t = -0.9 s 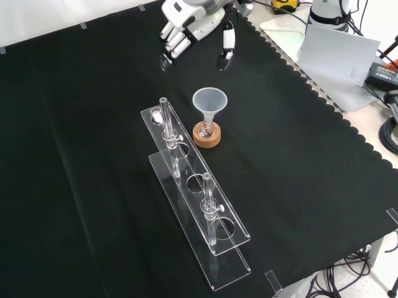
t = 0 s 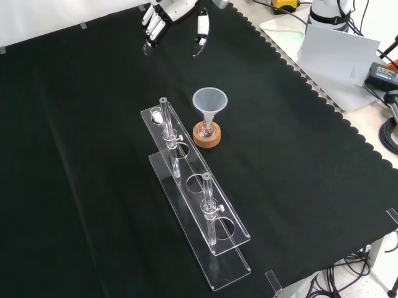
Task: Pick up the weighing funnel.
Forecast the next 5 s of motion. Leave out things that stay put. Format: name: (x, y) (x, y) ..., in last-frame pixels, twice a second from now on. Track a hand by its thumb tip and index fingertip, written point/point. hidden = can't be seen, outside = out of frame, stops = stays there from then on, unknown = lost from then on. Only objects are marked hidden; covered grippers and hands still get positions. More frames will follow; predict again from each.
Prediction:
white five-fingered robot hand: (194, 56)/(147, 54) (189, 69)/(146, 69) (184, 82)/(144, 84) (180, 92)/(142, 95) (178, 99)/(141, 104) (176, 107)/(140, 113) (175, 111)/(140, 118) (174, 113)/(140, 119) stops

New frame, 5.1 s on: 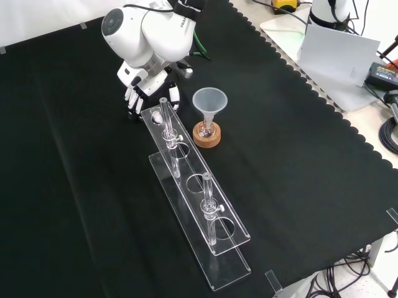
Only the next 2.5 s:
small glass weighing funnel: (157, 117) (157, 117) (157, 112) (157, 106) (159, 94) (160, 81)
white five-fingered robot hand: (173, 114)/(140, 120) (172, 113)/(140, 120) (171, 109)/(141, 113) (170, 104)/(143, 106) (170, 94)/(145, 93) (170, 82)/(146, 79)

